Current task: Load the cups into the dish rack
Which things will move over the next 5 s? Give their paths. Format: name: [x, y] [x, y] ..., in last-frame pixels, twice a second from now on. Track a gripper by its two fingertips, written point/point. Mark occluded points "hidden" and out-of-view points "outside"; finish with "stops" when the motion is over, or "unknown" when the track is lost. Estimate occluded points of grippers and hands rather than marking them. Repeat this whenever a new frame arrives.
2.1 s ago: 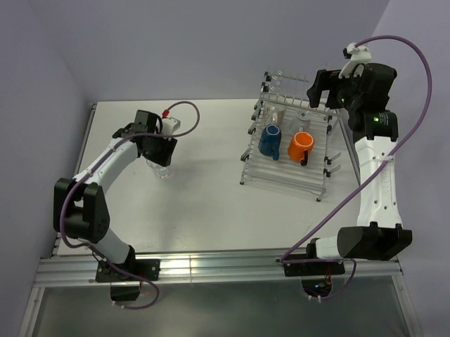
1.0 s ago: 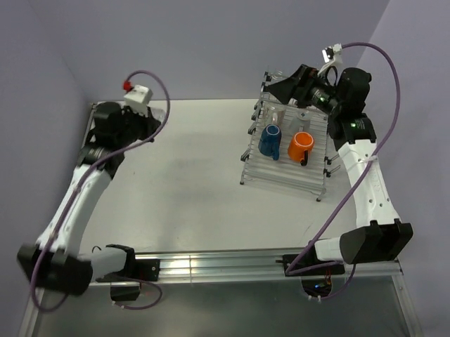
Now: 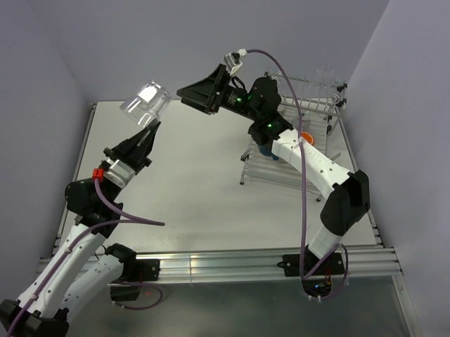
clear plastic cup: [146, 103] [144, 98] [139, 93] [137, 89] [139, 89] [140, 89] [154, 84] [212, 70] [259, 75] [280, 80] [281, 82]
robot's left gripper: [158, 120]/[159, 120] [157, 114]/[158, 115] [153, 109]/[154, 109] [151, 103]/[152, 104] [151, 104]/[152, 104] [150, 103]/[156, 107] [143, 106]/[160, 116] [136, 112]/[166, 129] [153, 128]/[179, 139] [154, 135]/[179, 145] [154, 137]/[179, 147]
robot's right gripper: [177, 91]/[181, 99] [169, 96]/[167, 95] [162, 89]/[160, 90] [146, 81]/[145, 86] [144, 76]/[143, 82] [143, 77]/[144, 82] [153, 71]/[154, 76] [210, 61]/[223, 63] [258, 56]/[279, 54] [274, 54]/[294, 52] [281, 51]/[301, 51]

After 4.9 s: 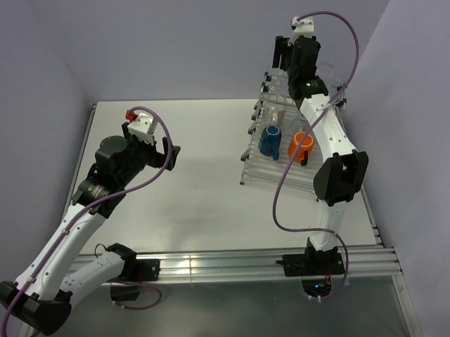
robot's right gripper: [278, 52]/[298, 52] [285, 54]/[304, 55] [288, 55]/[307, 56] [288, 55]/[308, 56] [287, 58]/[306, 59] [288, 61]/[307, 62] stops

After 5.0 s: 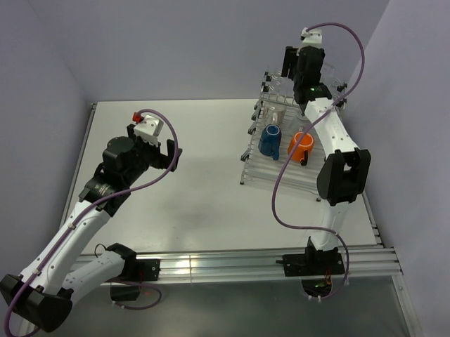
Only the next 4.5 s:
robot's right gripper: [289, 64]/[308, 65] [289, 66]/[308, 66] [290, 66]/[309, 66] [290, 66]/[310, 67] [290, 67]/[309, 67] [290, 66]/[309, 67] [289, 66]/[310, 67] [288, 64]/[311, 65] [291, 51]/[314, 52] [298, 46]/[327, 46]

